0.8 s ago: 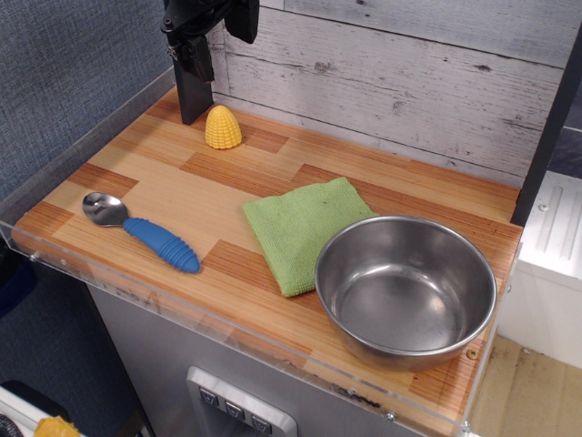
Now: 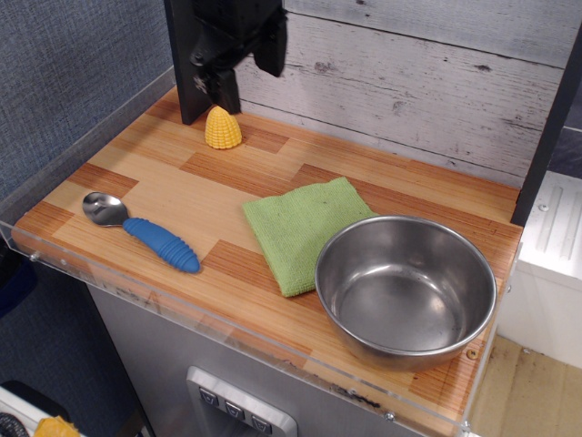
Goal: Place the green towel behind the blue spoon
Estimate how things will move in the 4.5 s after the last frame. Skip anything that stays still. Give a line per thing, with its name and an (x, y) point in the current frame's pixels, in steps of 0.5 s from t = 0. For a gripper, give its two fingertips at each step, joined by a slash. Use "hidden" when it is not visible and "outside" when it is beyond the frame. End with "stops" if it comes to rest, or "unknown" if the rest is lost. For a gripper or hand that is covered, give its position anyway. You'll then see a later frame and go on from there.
green towel: (314, 232) (314, 232) (314, 232) (315, 230) (315, 224) (274, 202) (238, 180) (198, 168) (191, 168) (199, 169)
yellow toy corn: (223, 128) (223, 128) (223, 128) (223, 128) (223, 128) (223, 128) (212, 118) (219, 106) (223, 104) hidden
black robot gripper: (233, 113)/(274, 75) (257, 163)/(302, 127) (282, 214)/(331, 179) (301, 240)/(351, 207) (310, 242)/(356, 212) (265, 217)/(307, 187) (231, 194)/(268, 164) (192, 180)/(226, 150) (186, 179)/(219, 149) (195, 168)/(229, 137)

